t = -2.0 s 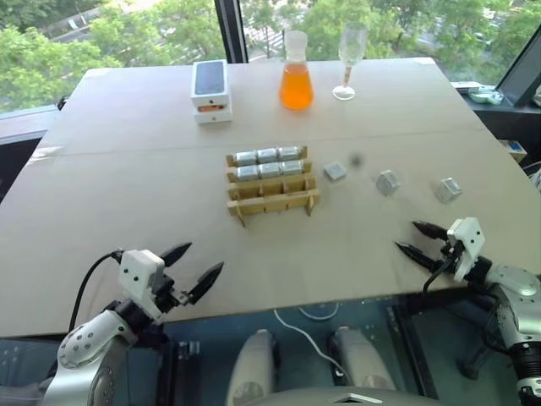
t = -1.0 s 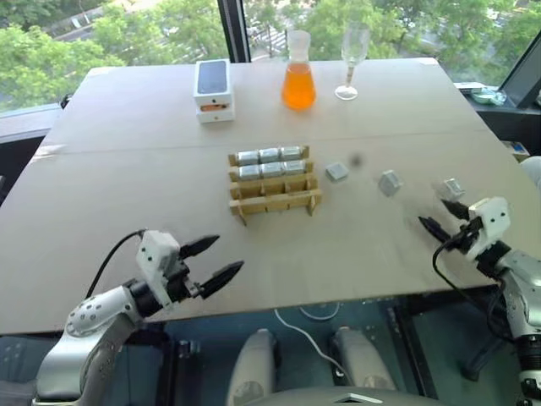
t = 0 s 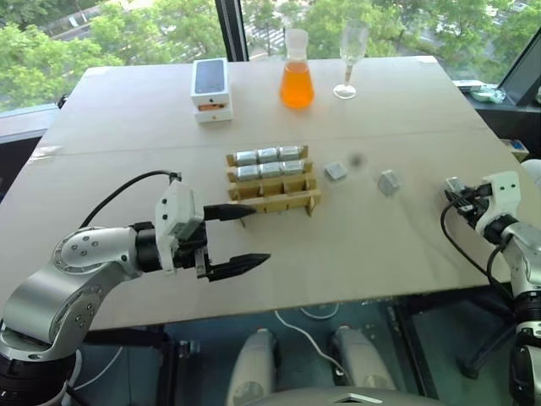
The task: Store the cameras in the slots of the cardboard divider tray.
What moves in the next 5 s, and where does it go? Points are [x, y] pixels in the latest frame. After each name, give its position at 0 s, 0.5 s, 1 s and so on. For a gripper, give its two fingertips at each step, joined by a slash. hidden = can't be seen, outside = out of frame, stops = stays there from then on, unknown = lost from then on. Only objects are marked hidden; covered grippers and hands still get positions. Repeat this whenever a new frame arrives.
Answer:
small silver camera: [452, 189] [377, 146] [243, 184] [240, 190] [243, 192] [243, 194] [243, 199] [243, 201] [244, 201] stops
left gripper: [256, 211]/[270, 255] [238, 214]/[256, 255] [167, 239]/[198, 268] [162, 241]/[195, 270] [162, 240]/[196, 269] [166, 240]/[201, 268] [172, 237]/[205, 266] [178, 230]/[210, 260] [179, 230]/[210, 261] [181, 229]/[213, 260] [195, 217]/[222, 249]
right gripper: [459, 188]/[445, 190] [382, 138]/[369, 151] [241, 175]/[242, 194] [240, 179]/[239, 199] [244, 181]/[242, 199] [241, 178]/[242, 204] [238, 174]/[242, 211] [243, 170]/[250, 211] [241, 177]/[243, 205] [243, 185]/[244, 196] [329, 150]/[321, 170]

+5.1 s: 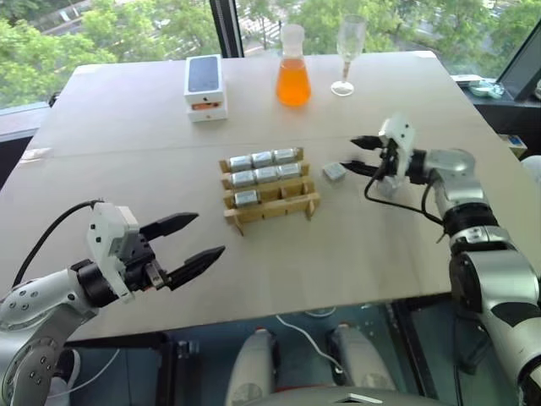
small silver camera: [388, 183] [388, 183] [390, 183] [390, 183] [380, 185] [333, 189] [286, 194] [274, 194] stops
left gripper: [199, 214]/[225, 246] [211, 207]/[234, 241] [219, 210]/[238, 247] [221, 213]/[239, 250] [217, 217]/[235, 254] [197, 224]/[221, 260] [178, 231]/[207, 265] [174, 232]/[205, 265] [179, 228]/[209, 261] [192, 218]/[219, 253] [196, 210]/[221, 245]
right gripper: [350, 140]/[340, 163] [408, 167]/[387, 178] [401, 177]/[380, 187] [402, 182]/[383, 191] [389, 180]/[377, 187] [338, 182]/[333, 194] [287, 183]/[289, 200] [273, 180]/[279, 204] [281, 177]/[286, 206] [331, 167]/[314, 188] [346, 164]/[322, 179]

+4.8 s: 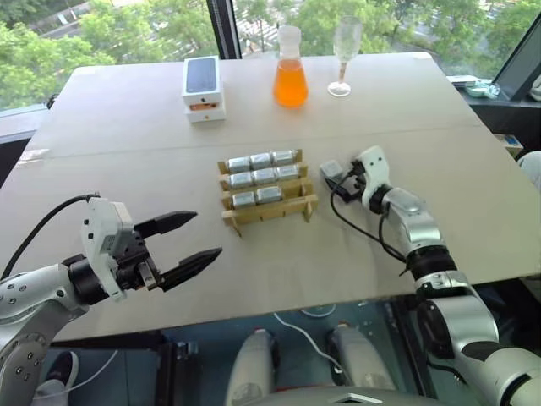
small silver camera: [331, 171] [331, 171] [341, 155] [310, 177] [282, 196] [280, 199] [279, 205] [287, 193] [296, 181] [301, 182] [302, 189]
left gripper: [198, 213]/[222, 249] [194, 205]/[220, 240] [198, 190]/[223, 223] [237, 179]/[253, 211] [271, 176]/[278, 207] [277, 184]/[281, 216] [278, 193]/[282, 208] [287, 182]/[292, 197] [296, 172]/[301, 186] [301, 172]/[306, 186] [303, 179]/[303, 197]
right gripper: [350, 162]/[325, 178] [341, 167]/[319, 180] [350, 147]/[336, 166] [310, 169]/[309, 186] [276, 188]/[286, 203] [273, 191]/[283, 205] [265, 180]/[284, 212] [318, 195]/[319, 229] [370, 210]/[354, 246] [391, 216]/[368, 252] [391, 212]/[368, 248]

